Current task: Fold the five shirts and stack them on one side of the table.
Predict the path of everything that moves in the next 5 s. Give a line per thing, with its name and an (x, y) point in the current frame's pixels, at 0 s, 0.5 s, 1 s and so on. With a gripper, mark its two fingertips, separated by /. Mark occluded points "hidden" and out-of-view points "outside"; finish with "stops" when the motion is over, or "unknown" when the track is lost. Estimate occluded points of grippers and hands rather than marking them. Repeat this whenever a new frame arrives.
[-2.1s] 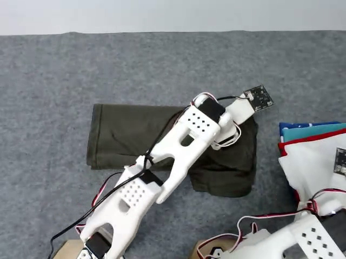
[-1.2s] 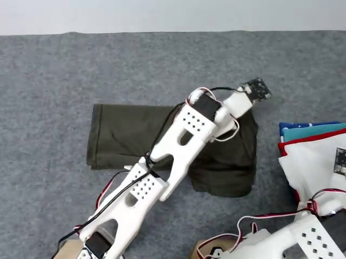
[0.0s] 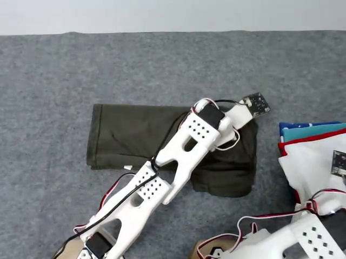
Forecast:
dark olive green shirt: (178, 144) (178, 144) (178, 144) (178, 144) (178, 144) (178, 144) (178, 144) (178, 144) (175, 141) (171, 138) (168, 135)
left gripper: (212, 136)/(216, 141) (204, 127)/(207, 129) (198, 120)/(200, 122) (195, 115)/(200, 122) (205, 123)/(214, 134) (219, 141)/(226, 153) (221, 160)/(225, 173) (219, 171)/(223, 183) (214, 164)/(217, 172) (206, 148)/(208, 153) (199, 133)/(201, 136)

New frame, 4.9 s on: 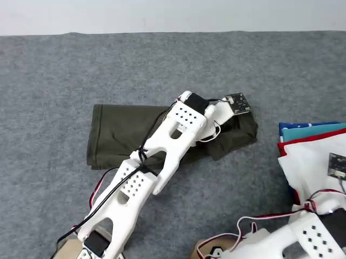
left gripper: (199, 135)/(201, 138) (196, 126)/(200, 131) (190, 119)/(196, 127) (183, 116)/(186, 120) (179, 111)/(183, 115) (189, 113)/(193, 117) (197, 117)/(201, 121) (198, 124)/(201, 128) (206, 122)/(210, 127) (197, 100)/(201, 104) (117, 66)/(122, 68)
right gripper: (310, 201)/(314, 202) (310, 201)/(314, 202) (310, 201)/(314, 202) (310, 201)/(314, 202) (310, 201)/(314, 202) (310, 201)/(314, 202) (310, 201)/(314, 202) (310, 201)/(314, 202) (310, 201)/(314, 202) (307, 198)/(311, 199) (275, 171)/(279, 171)

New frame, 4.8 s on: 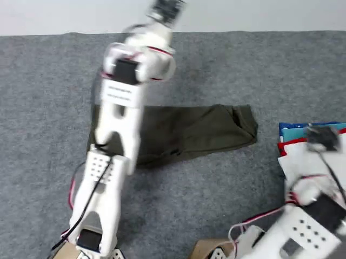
left gripper: (158, 70)/(162, 72) (56, 61)/(61, 61) (46, 69)/(50, 68) (48, 70)/(52, 70) (48, 71)/(52, 71) (49, 71)/(54, 70) (27, 73)/(32, 72) outside outside outside outside
right gripper: (298, 189)/(303, 189) (240, 145)/(244, 144) (224, 134)/(228, 133) (226, 147)/(230, 146) (219, 141)/(223, 139) (202, 146)/(207, 144) (190, 140)/(195, 138) (160, 125)/(167, 122) (119, 125)/(134, 120) (97, 139)/(115, 130) (96, 146)/(110, 138)

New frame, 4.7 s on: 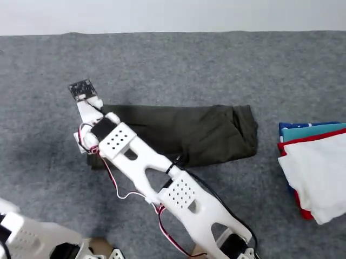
dark olive green shirt: (170, 136) (165, 137) (161, 138) (167, 136) (180, 131) (190, 129) (201, 133) (209, 133) stops
right gripper: (94, 146)/(112, 135) (97, 146)/(109, 139) (100, 146)/(106, 143) (114, 130)/(117, 128) (146, 108)/(150, 106) (177, 102)/(182, 100) (217, 113)/(221, 112) (237, 121)/(242, 120) (233, 117)/(241, 116) (229, 113)/(240, 112) (230, 119)/(242, 119)

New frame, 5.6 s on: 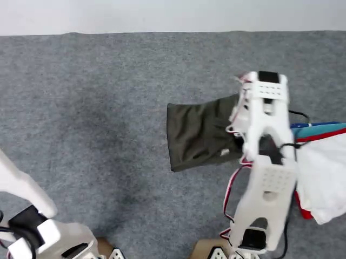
dark olive green shirt: (209, 132) (209, 132) (213, 135) (218, 139) (218, 140) (216, 139) (214, 139) stops
left gripper: outside outside outside outside outside outside (33, 107)/(37, 106) (122, 102)/(127, 103) (164, 108)/(171, 107) (170, 112)/(176, 112) (164, 109)/(169, 110)
right gripper: (241, 147)/(251, 146) (229, 146)/(238, 144) (221, 150)/(229, 147) (233, 157)/(240, 155) (232, 148)/(239, 146) (222, 132)/(229, 130) (225, 120)/(233, 119) (277, 128)/(284, 129) (305, 144)/(311, 148) stops

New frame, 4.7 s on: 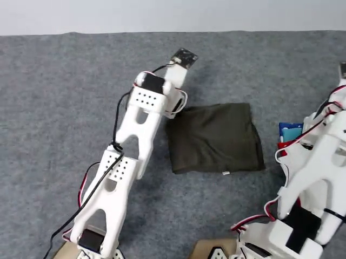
dark olive green shirt: (214, 139) (211, 138) (209, 137) (209, 137) (209, 137) (209, 137) (208, 137) (207, 137) (203, 131) (197, 124) (191, 116)
left gripper: (169, 114)/(174, 115) (161, 106)/(166, 106) (158, 102)/(164, 103) (173, 112)/(178, 113) (158, 102)/(164, 102) (101, 102)/(108, 102) (55, 103)/(61, 102) (51, 106)/(58, 105) (48, 108)/(54, 106) (44, 109)/(51, 107) (41, 110)/(47, 108)
right gripper: (307, 145)/(314, 149) (307, 146)/(313, 150) (306, 147)/(312, 151) (303, 152)/(309, 156) (294, 153)/(301, 156) (265, 144)/(275, 145) (241, 137)/(252, 137) (235, 139)/(241, 138) (229, 127)/(234, 126) (223, 111)/(227, 110) (217, 95)/(221, 93)

